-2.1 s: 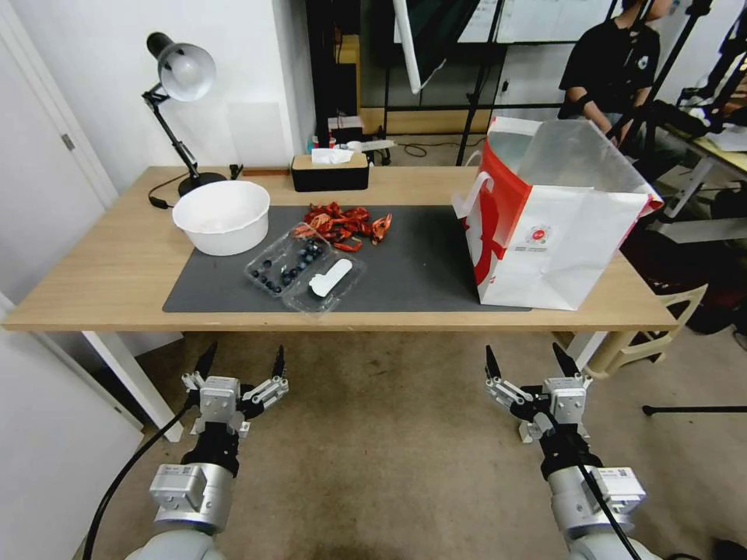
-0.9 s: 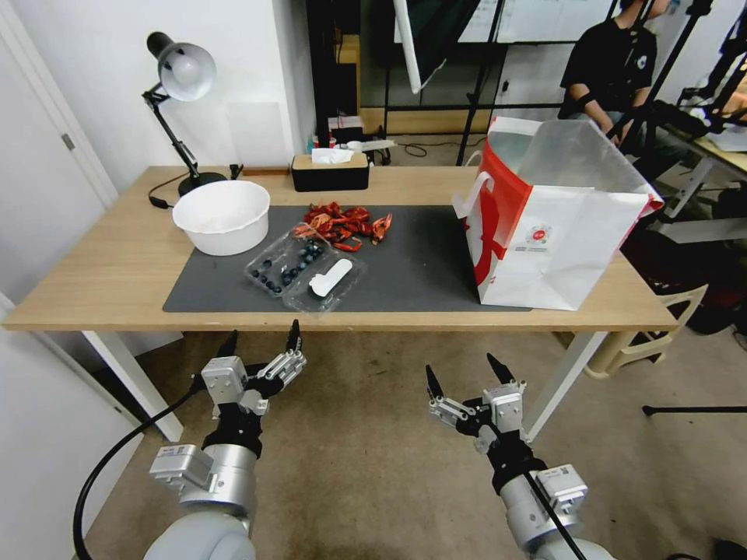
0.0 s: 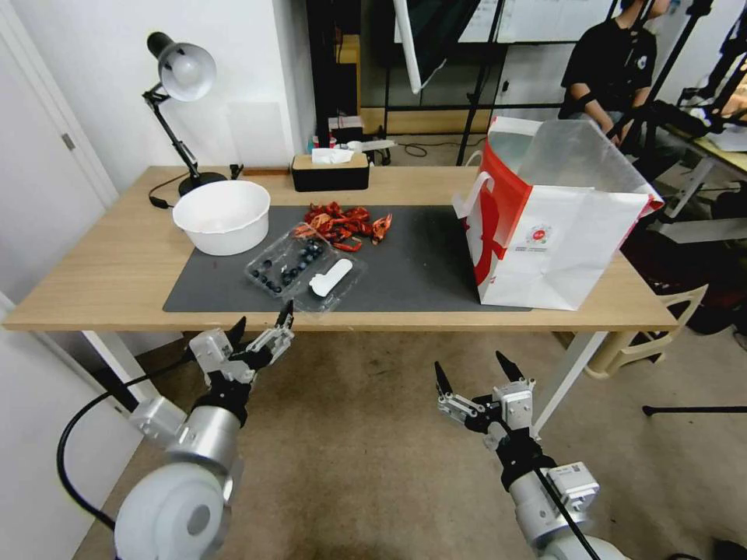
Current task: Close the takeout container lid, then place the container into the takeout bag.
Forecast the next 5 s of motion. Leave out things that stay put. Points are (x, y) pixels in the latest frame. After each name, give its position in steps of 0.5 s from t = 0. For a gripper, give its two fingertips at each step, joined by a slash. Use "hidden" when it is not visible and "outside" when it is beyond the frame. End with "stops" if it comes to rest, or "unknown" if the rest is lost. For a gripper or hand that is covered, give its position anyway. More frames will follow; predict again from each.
clear plastic blueberry container: (305, 268) (305, 268) (305, 268) (305, 268) (305, 268) (307, 268) (314, 270) (323, 270) (327, 268) (334, 272) (333, 272)
robot's left gripper: (244, 319)/(289, 303) (269, 309)/(297, 287) (275, 307)/(302, 282) (275, 302)/(302, 278) (281, 302)/(307, 278) (290, 293)/(314, 267) (302, 290)/(326, 263) (321, 295)/(345, 268) (331, 296)/(354, 269) (326, 301)/(349, 273) (293, 302)/(325, 281)
robot's right gripper: (495, 354)/(436, 365) (496, 357)/(438, 368) (498, 359)/(441, 370) (500, 361)/(443, 370) (501, 362)/(444, 372) (500, 365)/(443, 374) (500, 366)/(443, 376) (499, 370)/(443, 380) (498, 371)/(442, 382) (496, 372)/(440, 382) (490, 369)/(434, 380)

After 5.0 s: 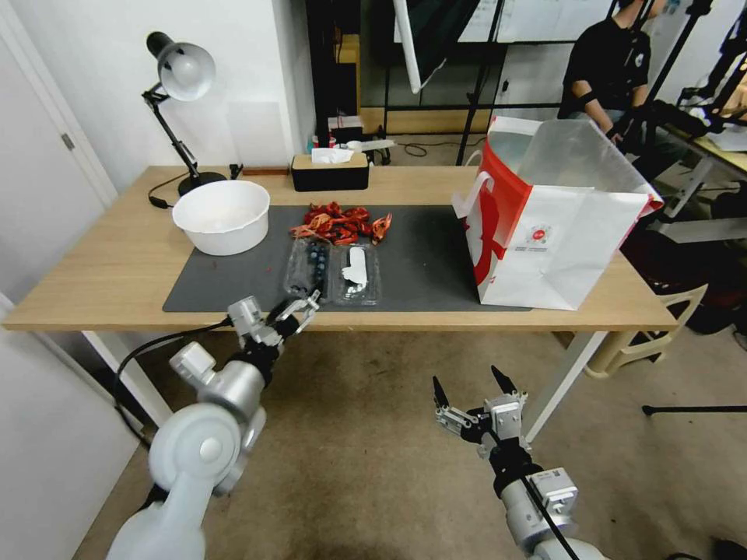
robot's left gripper: (293, 302)/(325, 281) (226, 311)/(278, 312) (212, 339)/(266, 342) (199, 340)/(253, 341) (191, 338)/(246, 338) (200, 341)/(253, 341) (201, 347)/(253, 347) stops
robot's right gripper: (490, 369)/(434, 380) (509, 361)/(450, 371) (519, 355)/(459, 364) (490, 343)/(438, 344) (410, 315)/(384, 294) (360, 302)/(341, 271) (348, 303)/(329, 266) (343, 311)/(322, 276) stops

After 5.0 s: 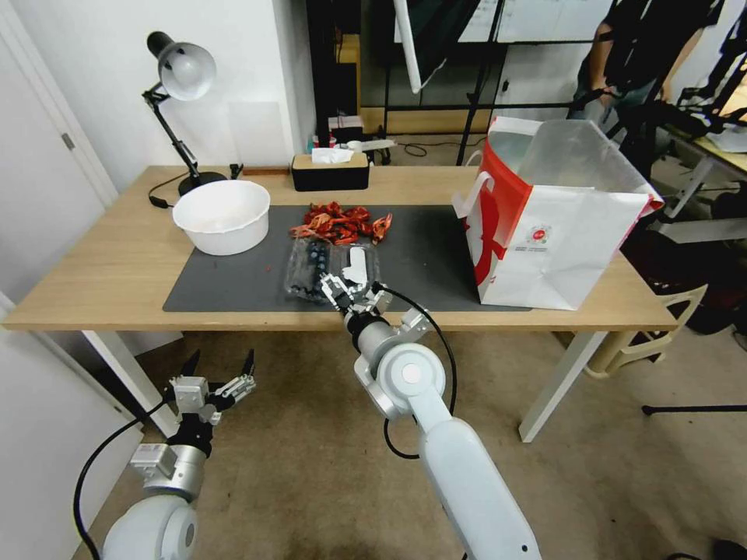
clear plastic blueberry container: (333, 272) (330, 267) (325, 264) (319, 264) (312, 265) (308, 265) stops
robot's left gripper: (201, 351)/(252, 350) (200, 352)/(252, 351) (201, 354)/(252, 353) (203, 355)/(254, 354) (202, 350)/(254, 348) (206, 339)/(256, 336) (200, 298)/(236, 280) (241, 272)/(256, 244) (258, 260)/(273, 231) (272, 267)/(293, 243) (281, 273)/(303, 250)
robot's right gripper: (341, 307)/(319, 273) (348, 293)/(326, 260) (362, 257)/(333, 228) (317, 241)/(286, 219) (306, 267)/(276, 243) (305, 269)/(284, 248) (301, 274)/(296, 270) (301, 279)/(301, 279) stops

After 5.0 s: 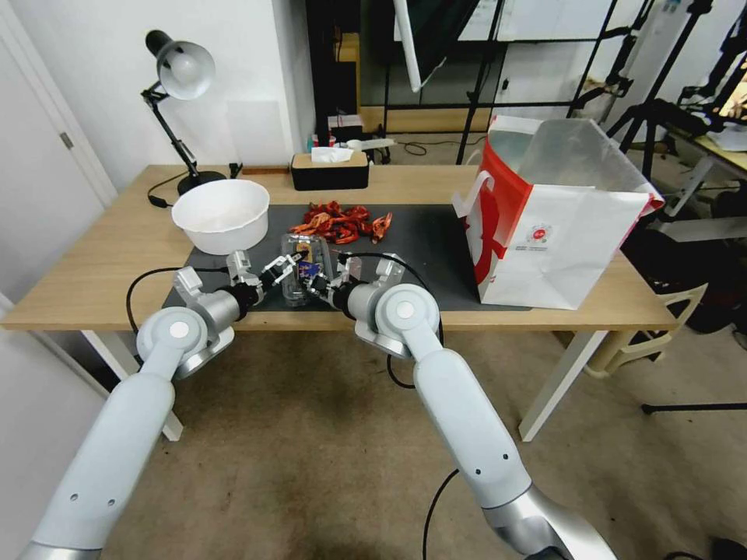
clear plastic blueberry container: (307, 268) (311, 268) (314, 269) (315, 270) (315, 270) (310, 268) (300, 243) (312, 182) (388, 120) (485, 90) (554, 94)
robot's left gripper: (281, 273)/(303, 250) (297, 272)/(315, 255) (302, 273)/(308, 269) (302, 270)/(302, 270) (303, 270)/(303, 270) (301, 267)/(301, 267) (291, 254)/(292, 253) (288, 185)/(288, 184) (375, 131)/(375, 131) (467, 69)/(467, 69) (545, 79)/(545, 79)
robot's right gripper: (302, 281)/(302, 281) (301, 284)/(301, 284) (300, 283)/(300, 283) (303, 283)/(303, 282) (360, 274)/(360, 274) (441, 274)/(430, 275) (466, 298)/(428, 305) (457, 336)/(406, 346) (457, 346)/(406, 356) (459, 343)/(406, 353) (462, 353)/(409, 362)

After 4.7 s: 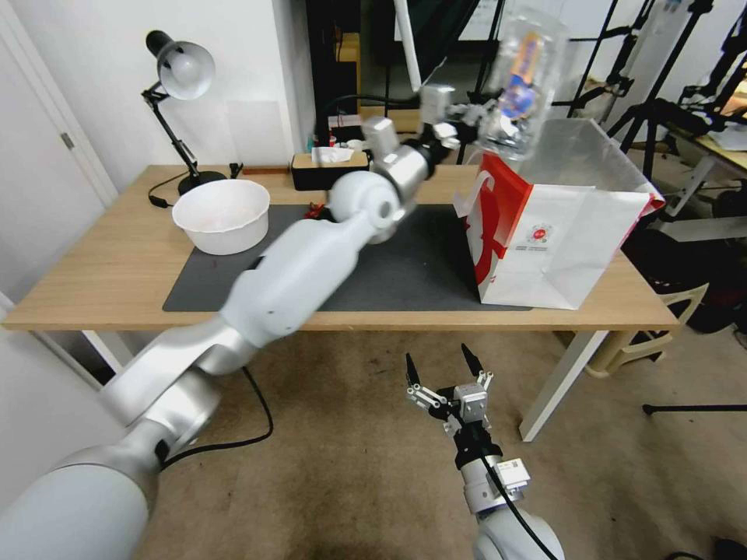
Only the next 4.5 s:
clear plastic blueberry container: (522, 84) (575, 101) hidden hidden hidden hidden hidden hidden hidden hidden
robot's left gripper: (498, 82)/(498, 82) (565, 91)/(565, 91) (554, 118)/(574, 125) (499, 103)/(546, 114) (413, 157)/(460, 167) (303, 245)/(349, 255) (231, 296)/(283, 298) (215, 334)/(269, 333) (208, 345)/(264, 342) (209, 344)/(264, 341)
robot's right gripper: (460, 345)/(407, 355) (464, 354)/(411, 362) (465, 348)/(412, 355) (466, 350)/(413, 357) (486, 344)/(431, 350) (514, 334)/(456, 339) (534, 331)/(474, 331) (538, 339)/(480, 338) (525, 337)/(470, 339) (525, 337)/(470, 339)

